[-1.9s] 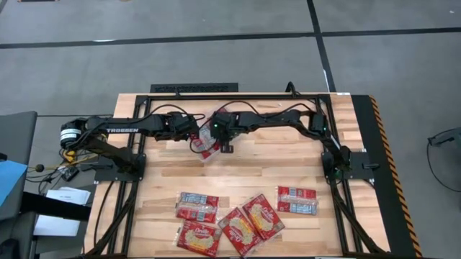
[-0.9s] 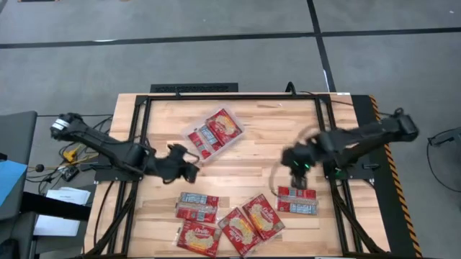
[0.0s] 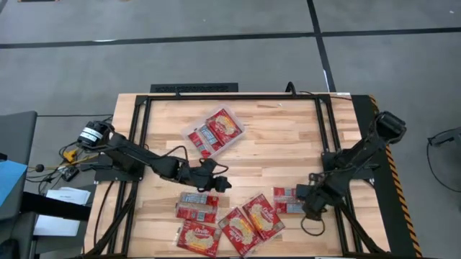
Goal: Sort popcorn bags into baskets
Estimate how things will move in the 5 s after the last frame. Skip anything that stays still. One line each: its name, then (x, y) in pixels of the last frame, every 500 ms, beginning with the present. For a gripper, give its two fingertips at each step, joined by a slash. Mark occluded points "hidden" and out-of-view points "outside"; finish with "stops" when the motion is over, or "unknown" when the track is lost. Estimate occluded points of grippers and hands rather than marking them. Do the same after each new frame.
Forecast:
clear plastic basket: (214, 134) (214, 134) (215, 133) (216, 130) (213, 137) (212, 138) (208, 135) (203, 130) stops
red popcorn bag with blue label: (293, 201) (271, 193) (248, 185) (239, 183) (238, 183) (240, 183) (240, 183) (240, 183) (240, 183) (234, 183) (233, 183)
red popcorn bag with blue label: (205, 141) (206, 141) (206, 140) (207, 138) (203, 143) (202, 143) (199, 140) (192, 135) stops
red and yellow popcorn bag: (224, 127) (224, 126) (224, 126) (223, 124) (223, 132) (223, 135) (219, 132) (212, 127) stops
robot's left gripper: (225, 184)/(232, 185) (227, 166)/(233, 169) (225, 165)/(232, 169) (223, 172)/(230, 176) (207, 164)/(214, 167) (199, 174)/(208, 177) (198, 173)/(207, 176) (200, 171)/(209, 174) (217, 177)/(225, 181) (224, 178)/(232, 183) (227, 181)/(231, 183)
robot's right gripper: (305, 200)/(305, 199) (269, 180)/(269, 180) (256, 179)/(256, 178) (254, 177)/(254, 176) (250, 175)/(250, 174) (237, 160)/(237, 160) (230, 148)/(230, 148) (227, 142)/(227, 142) (249, 174)/(249, 173) (245, 184)/(245, 183) (241, 178)/(241, 177)

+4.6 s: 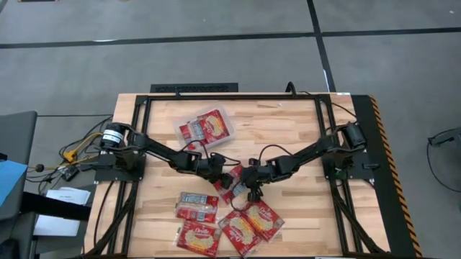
red popcorn bag with blue label: (233, 183) (233, 183) (236, 175) (184, 131) (187, 134) (193, 136) stops
robot's left gripper: (225, 179)/(233, 183) (228, 182)/(230, 183) (232, 175)/(232, 175) (185, 133)/(185, 133) (187, 135)/(187, 135) (194, 136)/(194, 135) (191, 138)/(198, 137) (185, 139)/(195, 139) (183, 177)/(192, 179) (182, 189)/(190, 192) (211, 196)/(218, 201)
robot's right gripper: (243, 183)/(243, 182) (241, 177)/(242, 177) (257, 163)/(257, 162) (263, 147)/(263, 146) (262, 153)/(262, 152) (263, 153)/(263, 152) (262, 151)/(263, 150) (263, 164)/(263, 163) (247, 183)/(247, 183) (237, 210)/(236, 210) (263, 215)/(264, 215)

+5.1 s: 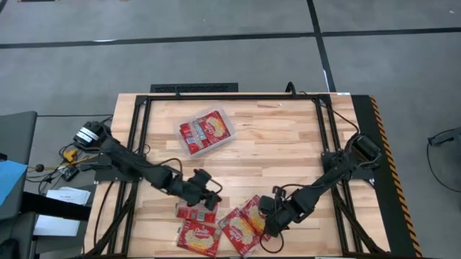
red and yellow popcorn bag: (262, 218) (262, 218) (261, 218) (242, 199) (236, 179) stops
robot's left gripper: (215, 195)/(221, 200) (218, 192)/(225, 196) (222, 196)/(228, 201) (218, 192)/(225, 196) (218, 180)/(225, 183) (218, 179)/(224, 180) (220, 178)/(226, 178) (219, 178)/(225, 178) (218, 178)/(225, 177) (218, 175)/(225, 174) (217, 175)/(224, 174)
robot's right gripper: (263, 213)/(263, 212) (249, 188)/(249, 188) (261, 215)/(261, 215) (243, 187)/(244, 187) (236, 175)/(236, 175) (242, 178)/(242, 178) (247, 178)/(248, 177) (248, 175)/(249, 175) stops

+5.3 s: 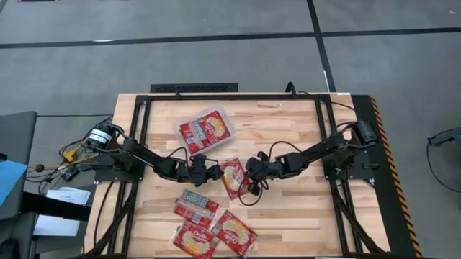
red and yellow popcorn bag: (235, 178) (235, 178) (235, 177) (235, 177) (236, 176) (237, 172) (231, 148) (212, 125) stops
robot's left gripper: (217, 174)/(224, 173) (218, 174)/(225, 172) (219, 174)/(226, 172) (221, 175)/(228, 174) (229, 175)/(236, 174) (235, 176)/(236, 176) (225, 141)/(225, 141) (209, 125)/(210, 125) (213, 125)/(213, 125) (211, 127)/(216, 126) (197, 127)/(207, 126)
robot's right gripper: (244, 174)/(244, 173) (242, 174)/(242, 174) (243, 174)/(244, 174) (243, 173)/(243, 173) (242, 173)/(242, 172) (249, 169)/(249, 169) (268, 147)/(268, 146) (266, 149)/(266, 148) stops

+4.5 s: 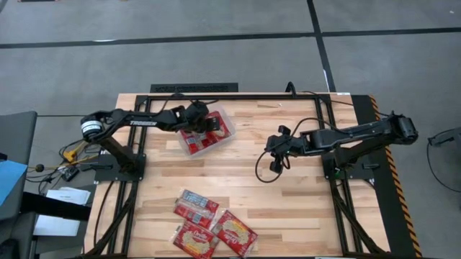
red popcorn bag with blue label: (196, 209) (196, 209) (196, 209) (202, 211) (218, 199) (229, 180) (227, 180) (225, 179) (224, 179) stops
red and yellow popcorn bag: (235, 233) (235, 233) (235, 233) (236, 234) (241, 236) (245, 237) stops
robot's left gripper: (211, 127)/(216, 126) (197, 127)/(207, 126) (194, 177)/(203, 180) (185, 206)/(195, 208) (205, 196)/(215, 199) (222, 175)/(229, 177) (212, 187)/(219, 188) (215, 187)/(223, 186) (214, 185)/(223, 183) (218, 183)/(220, 182) (223, 182)/(223, 182)
robot's right gripper: (265, 150)/(265, 149) (264, 151)/(265, 149) (262, 161)/(262, 159) (257, 166)/(257, 164) (246, 174)/(246, 173) (244, 179)/(244, 178) (237, 179)/(237, 178) (237, 180)/(237, 180) (237, 179)/(237, 178) (237, 180)/(236, 179) (243, 173)/(243, 173)

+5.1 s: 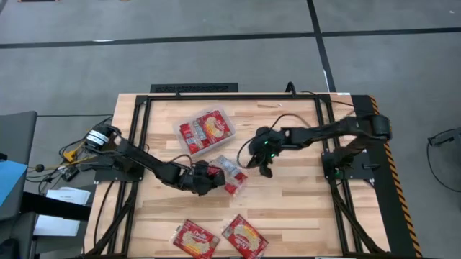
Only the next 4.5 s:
red popcorn bag with blue label: (226, 175) (202, 149) (188, 134) (191, 135) stops
robot's left gripper: (224, 181)/(224, 181) (198, 155)/(198, 155) (188, 140)/(188, 140) (186, 141)/(186, 141) (187, 140)/(187, 140) (187, 140)/(189, 140) (182, 142)/(190, 143) (189, 181)/(194, 183) (195, 226)/(196, 227) (203, 255)/(203, 255)
robot's right gripper: (246, 168)/(246, 167) (254, 142)/(254, 142) (252, 149)/(252, 148) (252, 151)/(252, 150) (252, 151)/(252, 150) (252, 151)/(252, 150) (252, 151)/(252, 150) (253, 169)/(253, 169) (248, 196)/(248, 196) (249, 228)/(249, 227)

